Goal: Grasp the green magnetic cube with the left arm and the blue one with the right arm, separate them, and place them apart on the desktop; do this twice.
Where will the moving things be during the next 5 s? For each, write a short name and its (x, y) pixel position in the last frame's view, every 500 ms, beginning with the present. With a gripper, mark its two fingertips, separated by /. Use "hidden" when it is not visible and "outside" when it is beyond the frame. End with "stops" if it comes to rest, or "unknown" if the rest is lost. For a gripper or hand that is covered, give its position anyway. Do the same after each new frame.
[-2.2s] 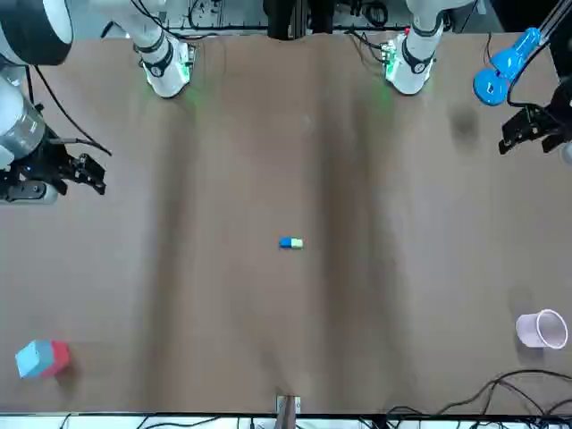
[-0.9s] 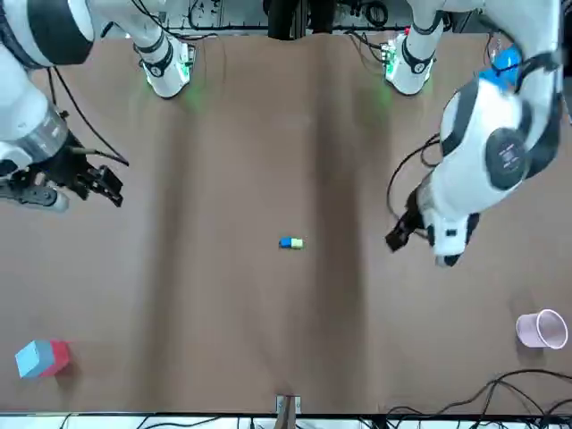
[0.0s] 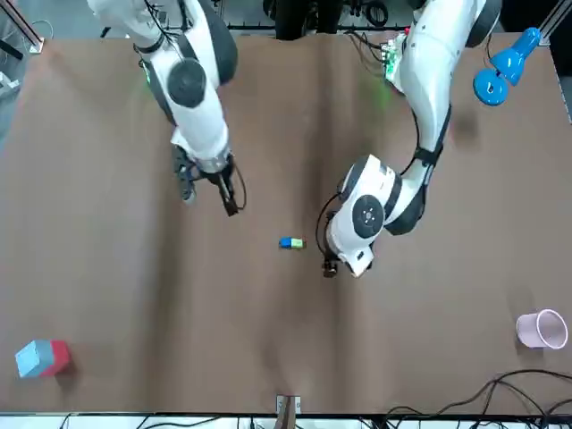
left gripper: (230, 215)/(237, 212) (274, 239)/(279, 231) (279, 247)/(282, 234) (283, 254)/(284, 237) (283, 254)/(285, 237) (284, 253)/(285, 238) (285, 251)/(286, 238) stops
right gripper: (328, 276)/(326, 262) (309, 269)/(308, 253) (308, 266)/(307, 248) (306, 263)/(306, 244) (304, 260)/(304, 241) (303, 255)/(303, 240) (303, 253)/(303, 240) (302, 251)/(302, 240) (304, 250)/(304, 240) (307, 251)/(307, 240) (309, 251)/(309, 240)

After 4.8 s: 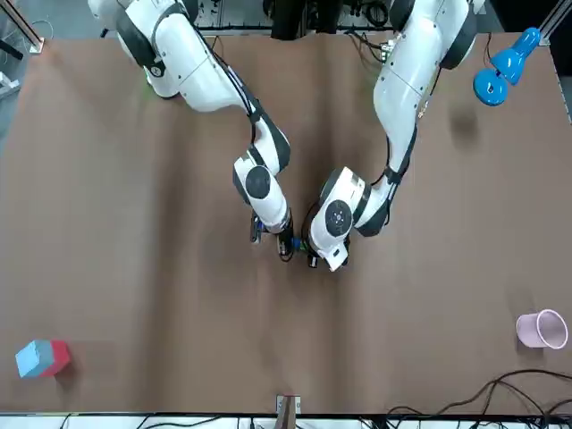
green magnetic cube: (307, 244) hidden hidden hidden hidden hidden hidden hidden hidden hidden (333, 319)
right gripper: (310, 251)/(310, 240) (307, 250)/(307, 240) (306, 249)/(306, 239) (306, 248)/(306, 238) (306, 247)/(306, 237) (305, 245)/(305, 236) (311, 250)/(311, 241) (317, 255)/(317, 246) (323, 273)/(324, 264) (328, 302)/(330, 292) (331, 319)/(333, 308)

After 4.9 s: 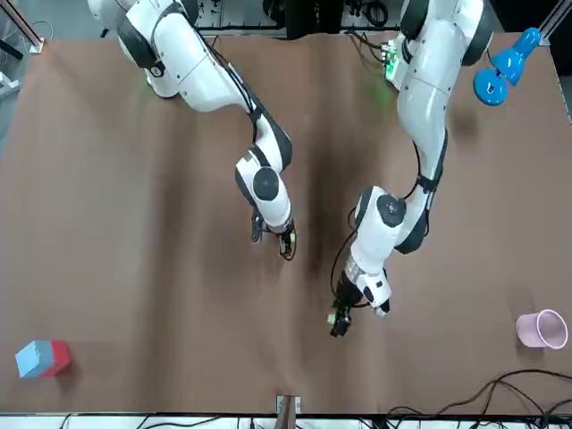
right gripper: (333, 324)/(335, 315) (323, 296)/(324, 283) (313, 268)/(313, 251) (304, 255)/(304, 240) (297, 246)/(297, 235) (296, 245)/(296, 236) (296, 245)/(296, 236) (296, 245)/(296, 236) (301, 245)/(301, 236) (314, 246)/(314, 237) (332, 229)/(332, 220)

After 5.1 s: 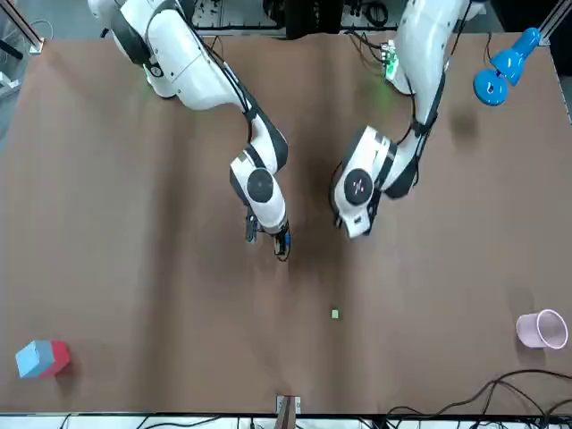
left gripper: (283, 245)/(284, 236) (280, 249)/(282, 236) (277, 254)/(279, 235) (265, 263)/(268, 244) (252, 273)/(255, 256) (253, 268)/(256, 251) (255, 263)/(257, 247) (260, 257)/(262, 241) (267, 255)/(269, 239) (272, 252)/(274, 236) (274, 251)/(275, 235)
right gripper: (337, 221)/(337, 212) (338, 172)/(341, 163) (339, 124)/(344, 115) (329, 152)/(332, 140) (315, 198)/(316, 182) (308, 219)/(308, 201) (301, 239)/(301, 221) (296, 256)/(295, 236) (293, 256)/(292, 236) (291, 252)/(291, 235) (289, 246)/(289, 235)

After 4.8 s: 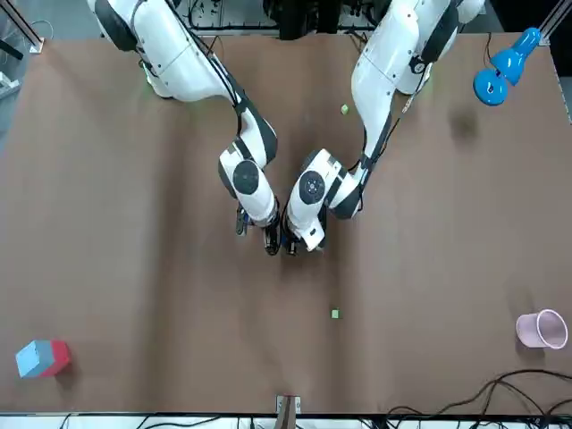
left gripper: (273, 251)/(275, 235) (274, 251)/(276, 235) (275, 250)/(277, 235) (278, 247)/(279, 235) (279, 244)/(280, 235) (277, 244)/(278, 235) (269, 246)/(270, 237) (259, 230)/(260, 221) (252, 192)/(253, 184) (251, 153)/(252, 145) (258, 136)/(259, 128)
right gripper: (290, 247)/(290, 235) (289, 245)/(289, 235) (290, 245)/(290, 235) (289, 245)/(289, 236) (288, 245)/(288, 236) (289, 246)/(289, 237) (290, 248)/(290, 239) (292, 268)/(293, 259) (274, 260)/(276, 251) (251, 224)/(252, 215) (256, 222)/(256, 213)

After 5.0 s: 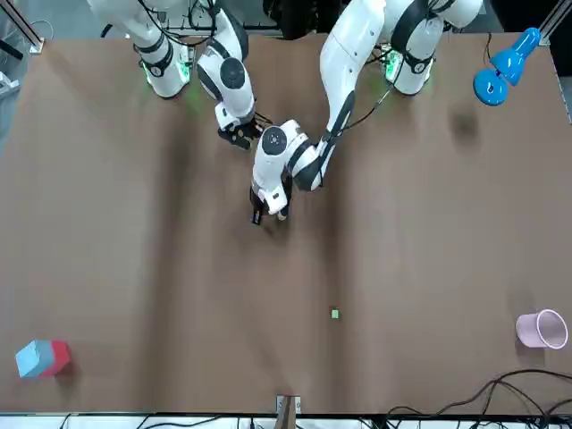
left gripper: (258, 136)/(259, 128) (251, 139)/(251, 130) (250, 155)/(250, 144) (250, 174)/(251, 161) (258, 195)/(259, 181) (260, 212)/(261, 198) (258, 221)/(259, 208) (256, 220)/(257, 212) (256, 245)/(257, 237) (255, 269)/(256, 261) (254, 290)/(255, 282)
right gripper: (256, 222)/(256, 213) (263, 237)/(265, 220) (327, 234)/(325, 217) (404, 225)/(398, 212) (469, 204)/(463, 194) (468, 191)/(465, 181) (463, 185)/(460, 175) (467, 180)/(465, 169) (465, 180)/(463, 170) stops

